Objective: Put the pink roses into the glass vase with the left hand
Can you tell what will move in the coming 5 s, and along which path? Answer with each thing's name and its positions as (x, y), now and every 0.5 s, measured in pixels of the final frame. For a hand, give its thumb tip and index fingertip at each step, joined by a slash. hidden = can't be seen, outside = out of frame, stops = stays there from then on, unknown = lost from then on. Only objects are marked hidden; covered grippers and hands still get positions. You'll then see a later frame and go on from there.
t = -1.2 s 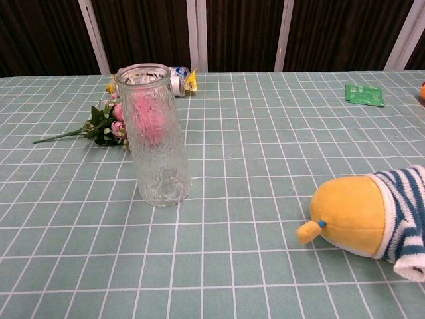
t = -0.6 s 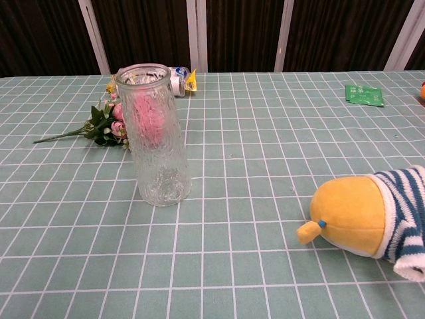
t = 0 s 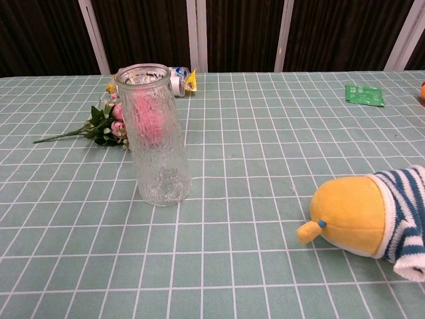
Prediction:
pink rose bouquet: (112, 122) (112, 122) (112, 122) (112, 122) (112, 123) (111, 123) (109, 110) (105, 87) hidden hidden hidden
left robot hand: outside outside (65, 126)/(80, 72) (93, 135)/(111, 83) (117, 144)/(137, 99) (122, 143)/(137, 109) (120, 129)/(131, 98) (114, 108)/(124, 76) outside outside outside

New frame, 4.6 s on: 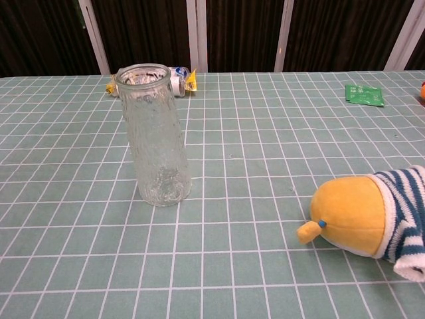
pink rose bouquet: hidden hidden hidden hidden (130, 20) (133, 30) (138, 41) (139, 45) (130, 51) (125, 53) (125, 53)
left robot hand: outside outside outside outside outside outside (150, 17)/(140, 19) (136, 34)/(128, 30) (88, 22)/(84, 29) outside outside

